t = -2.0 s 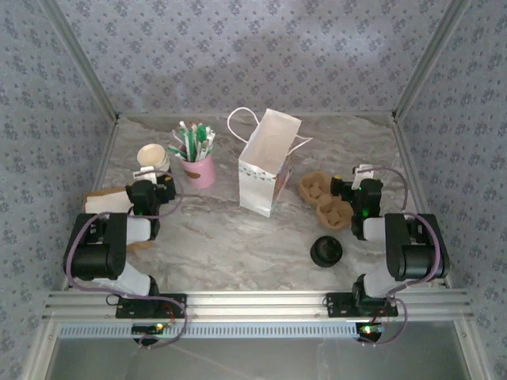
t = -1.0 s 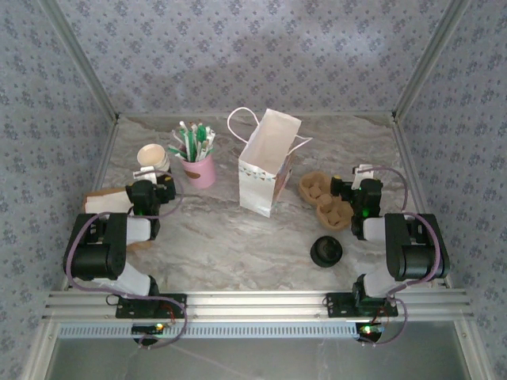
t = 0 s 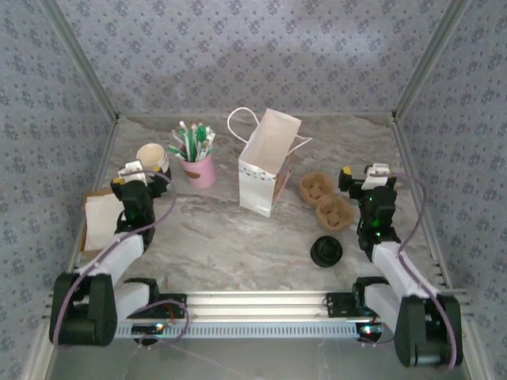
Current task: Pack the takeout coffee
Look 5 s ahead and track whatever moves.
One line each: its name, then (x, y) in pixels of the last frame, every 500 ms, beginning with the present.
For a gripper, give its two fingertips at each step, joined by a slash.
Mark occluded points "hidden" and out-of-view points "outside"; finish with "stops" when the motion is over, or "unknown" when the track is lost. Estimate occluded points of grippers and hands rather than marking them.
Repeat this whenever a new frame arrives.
stack of paper cups: (156, 167) (156, 167) (156, 167) (156, 167) (157, 167) (157, 167) (158, 167) (157, 167) (156, 166) (159, 170) (178, 195)
single paper cup: (154, 161) (154, 161) (154, 161) (154, 161) (154, 160) (154, 160) (154, 160) (154, 159) (153, 158) (157, 162) (176, 187)
robot's left gripper: (124, 177)/(153, 169) (111, 175)/(140, 161) (116, 185)/(140, 165) (116, 177)/(130, 158) (123, 166)/(133, 154) (135, 162)/(141, 154) (137, 161)/(141, 156) (140, 159)/(140, 159) (138, 157)/(138, 157) (143, 162)/(143, 162) (149, 187)/(149, 187)
robot's right gripper: (348, 168)/(379, 171) (367, 165)/(398, 175) (346, 179)/(371, 189) (294, 209)/(317, 204) (287, 224)/(312, 217) (285, 225)/(309, 219) (283, 225)/(306, 219) (282, 225)/(305, 219) (281, 226)/(304, 220) (278, 229)/(301, 222) (262, 236)/(284, 230)

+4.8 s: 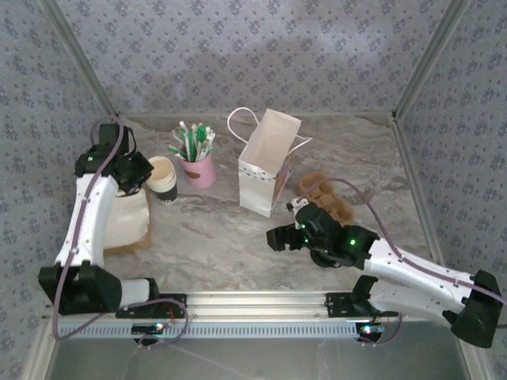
stack of paper cups: (162, 182) (201, 214) (213, 225) (216, 225) (216, 225) (216, 224) (213, 223) (209, 222) (208, 223) stops
single paper cup: (161, 174) (200, 206) (212, 217) (214, 218) (214, 218) (214, 217) (213, 216) (211, 215) (209, 217) (206, 218) (203, 218)
robot's left gripper: (145, 176)/(145, 176) (181, 204)/(181, 204) (197, 216)/(197, 216) (198, 217)/(198, 217) (198, 217)/(198, 217) (198, 217)/(198, 217) (197, 216)/(197, 216) (198, 214)/(198, 214) (197, 215)/(198, 214) (187, 216)/(199, 211) (206, 211)/(218, 212)
robot's right gripper: (270, 234)/(293, 227) (249, 237)/(270, 233) (238, 226)/(251, 227) (231, 224)/(240, 227) (227, 220)/(235, 223) (227, 219)/(233, 223) (226, 218)/(231, 222) (225, 220)/(231, 224) (226, 222)/(233, 226) (227, 221)/(234, 225) (230, 217)/(237, 221)

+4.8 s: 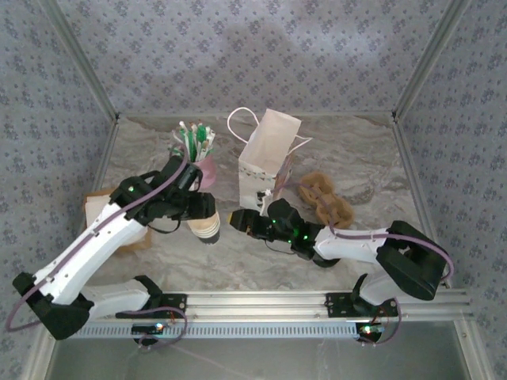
robot's left gripper: (194, 209)/(210, 207) (210, 218)/(218, 220) (214, 220)/(220, 222) (215, 221)/(220, 222) (216, 220)/(216, 220) (213, 217)/(213, 217) (213, 218)/(213, 218) (212, 217)/(212, 217) (212, 217)/(212, 217) (210, 218)/(210, 218) (207, 221)/(207, 221)
robot's right gripper: (229, 218)/(236, 222) (230, 219)/(237, 223) (229, 221)/(236, 224) (226, 221)/(233, 224) (224, 220)/(230, 224) (219, 220)/(226, 226) (216, 222)/(224, 228) (215, 222)/(222, 227) (214, 220)/(222, 226) (212, 221)/(219, 226) (209, 224)/(216, 230)

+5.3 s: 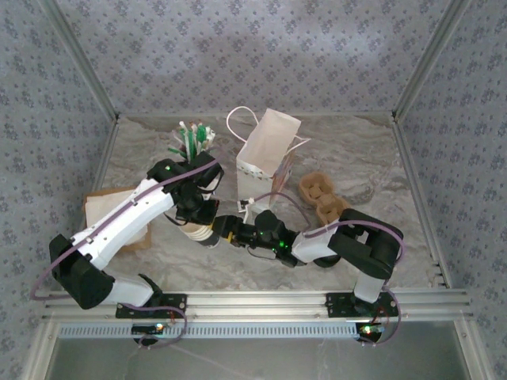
single paper cup: (196, 222) (196, 222) (195, 221) (191, 217) (191, 212) (190, 203) (213, 202) (230, 236) (239, 242) (243, 241) (247, 240)
robot's left gripper: (206, 221)/(206, 221) (206, 221)/(206, 221) (205, 221)/(205, 221) (204, 218)/(204, 218) (202, 213)/(202, 213) (198, 201)/(198, 201) (218, 199)/(218, 199) (242, 242)/(242, 242) (251, 246)/(251, 246) (252, 242)/(259, 248) (223, 223)/(241, 232)
robot's right gripper: (209, 224)/(216, 230) (209, 224)/(216, 230) (210, 226)/(217, 232) (206, 225)/(215, 232) (207, 228)/(218, 234) (222, 229)/(239, 230) (257, 227)/(280, 227) (298, 230)/(323, 233) stops

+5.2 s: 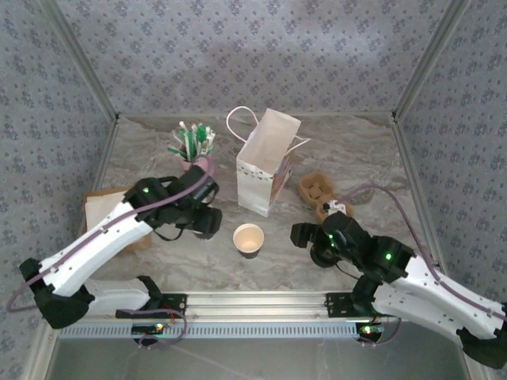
stack of paper cups: (200, 222) (199, 222) (199, 222) (194, 218) (175, 206) (159, 199) stops
robot's left gripper: (194, 217)/(215, 222) (170, 217)/(184, 216) (179, 218)/(187, 217) (180, 215)/(181, 215) (157, 202)/(159, 202) (140, 201)/(143, 200) (136, 203)/(150, 196) (154, 194)/(185, 188) (195, 217)/(225, 222) (202, 218)/(231, 223) (204, 218)/(234, 223)
robot's right gripper: (295, 230)/(322, 232) (282, 237)/(309, 233) (282, 237)/(309, 232) (281, 236)/(308, 232) (280, 237)/(307, 233) (283, 238)/(311, 234) (292, 238)/(321, 236) (322, 236)/(355, 244) (319, 246)/(350, 256) (319, 248)/(346, 257) (316, 247)/(342, 256)

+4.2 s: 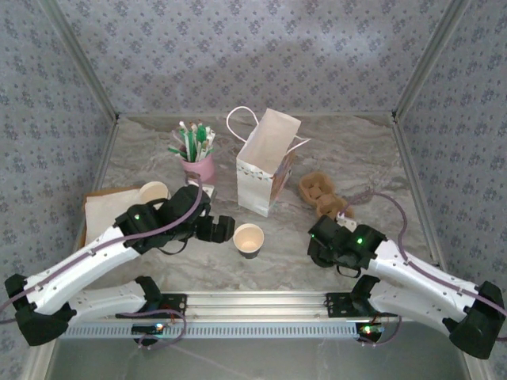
robot's left gripper: (200, 219)/(229, 224) (203, 218)/(232, 223) (212, 220)/(241, 228) (235, 230)/(262, 244) (256, 235)/(282, 251) (278, 237)/(295, 247) (301, 242)/(308, 245) (308, 243)/(315, 245) (307, 248)/(314, 249) (308, 250)/(315, 251) (309, 253)/(316, 254)
robot's right gripper: (317, 247)/(346, 256) (317, 247)/(344, 256) (317, 247)/(341, 255) (317, 247)/(341, 255) (319, 247)/(340, 254) (322, 247)/(342, 255) stops

